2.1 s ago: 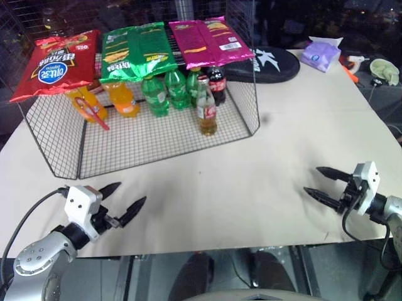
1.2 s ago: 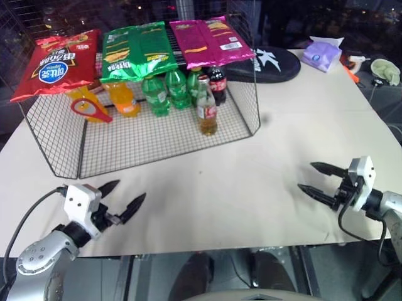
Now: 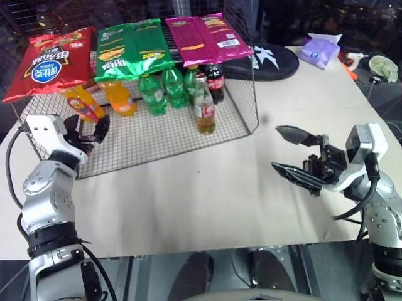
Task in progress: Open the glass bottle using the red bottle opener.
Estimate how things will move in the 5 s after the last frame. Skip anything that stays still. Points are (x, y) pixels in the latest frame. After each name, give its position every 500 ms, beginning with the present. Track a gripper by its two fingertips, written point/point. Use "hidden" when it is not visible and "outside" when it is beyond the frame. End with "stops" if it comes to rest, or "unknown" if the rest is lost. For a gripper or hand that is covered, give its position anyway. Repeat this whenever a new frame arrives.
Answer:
red bottle opener: (84, 110) (85, 110) (86, 111) (93, 115) (127, 126) (179, 135) (212, 139) (211, 138) (209, 137) (220, 136) (271, 133)
left gripper: (79, 115)/(107, 115) (82, 111)/(104, 111) (87, 107)/(99, 108) (96, 108)/(103, 109) (132, 119)/(138, 120) (184, 129)/(191, 131) (216, 134)/(224, 137) (216, 132)/(224, 134) (215, 129)/(223, 132) (209, 127)/(219, 131) (192, 118)/(206, 128)
right gripper: (276, 127)/(271, 163) (276, 129)/(271, 164) (275, 130)/(269, 164) (273, 131)/(267, 164) (265, 135)/(258, 166) (235, 145)/(226, 171) (203, 155)/(194, 175) (202, 154)/(194, 168) (202, 153)/(196, 162) (212, 152)/(209, 156) (262, 144)/(258, 146)

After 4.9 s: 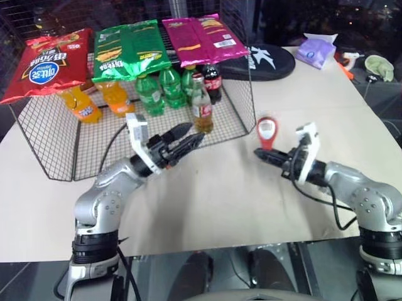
red bottle opener: (267, 137) (287, 115) (278, 115) (277, 117) (276, 119) (275, 122) (272, 124) (269, 128) (265, 133) (264, 139) (264, 139)
glass bottle with amber liquid: (206, 108) (206, 108) (206, 108) (207, 106) (207, 106) (202, 128) (200, 148) (199, 152) stops
red metal bottle cap: (203, 78) (203, 78) (203, 78) (203, 74) (202, 75) (198, 96) (197, 119) (195, 126) (193, 129) stops
left gripper: (192, 124)/(205, 134) (190, 98)/(209, 108) (196, 98)/(215, 108) (200, 98)/(218, 105) (202, 98)/(220, 103) (197, 116)/(218, 130) (196, 135)/(217, 149) (195, 136)/(217, 153) (194, 134)/(218, 154) (191, 124)/(216, 146) (194, 128)/(211, 143)
right gripper: (258, 149)/(254, 152) (278, 122)/(273, 125) (270, 119)/(266, 123) (270, 121)/(265, 125) (270, 123)/(265, 127) (268, 125)/(264, 129) (266, 126)/(262, 131) (263, 130)/(259, 135) (259, 135)/(255, 140) (258, 142)/(254, 146) (257, 142)/(253, 147)

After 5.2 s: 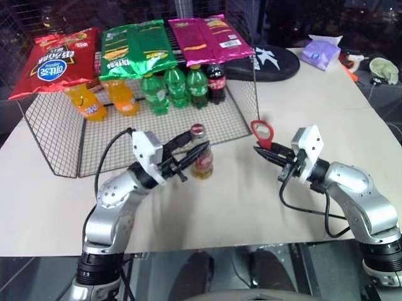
red bottle opener: (264, 139) (237, 130) (215, 126) (212, 128) (209, 129) (209, 129) (209, 127) (209, 125) (213, 113) (231, 94) (244, 104)
red metal bottle cap: (198, 129) (199, 129) (198, 128) (198, 128) (198, 127) (198, 127) (199, 127) (200, 127) (193, 132) (183, 152) (176, 175)
left gripper: (195, 130)/(209, 142) (195, 129)/(209, 140) (195, 129)/(209, 140) (195, 130)/(209, 140) (194, 130)/(208, 140) (194, 130)/(208, 140) (194, 130)/(208, 140) (195, 130)/(208, 140) (195, 128)/(209, 138) (193, 128)/(212, 142) (187, 132)/(211, 152)
right gripper: (257, 142)/(253, 147) (237, 131)/(233, 136) (219, 122)/(216, 128) (215, 123)/(213, 129) (212, 123)/(211, 131) (212, 121)/(211, 128) (212, 116)/(212, 123) (213, 111)/(212, 117) (220, 98)/(218, 105) (236, 87)/(233, 95) (245, 101)/(242, 107)

